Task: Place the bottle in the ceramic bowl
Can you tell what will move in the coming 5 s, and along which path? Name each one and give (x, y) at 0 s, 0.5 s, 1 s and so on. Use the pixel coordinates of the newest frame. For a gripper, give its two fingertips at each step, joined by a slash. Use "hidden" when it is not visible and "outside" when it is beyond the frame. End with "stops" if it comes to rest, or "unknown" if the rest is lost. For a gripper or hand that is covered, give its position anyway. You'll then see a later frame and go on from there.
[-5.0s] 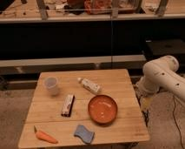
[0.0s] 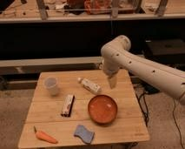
robot's right gripper: (110, 85)/(100, 68) (108, 84)/(97, 68) (106, 83)/(94, 68) (103, 82)/(91, 69) (101, 82)/(88, 70) (99, 83)/(86, 71) (98, 83)/(84, 73) (97, 84)/(83, 74) (97, 84)/(82, 75) (96, 85)/(82, 76) (95, 86)/(81, 78)

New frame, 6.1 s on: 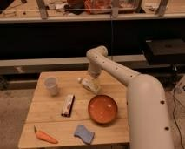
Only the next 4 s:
robot's right gripper: (95, 87)/(88, 74) (92, 90)/(86, 76) (91, 93)/(89, 79) (92, 93)/(91, 79) (90, 91)/(89, 80) (90, 90)/(89, 79) (89, 85)/(89, 82) (89, 84)/(89, 81) (90, 85)/(89, 78)

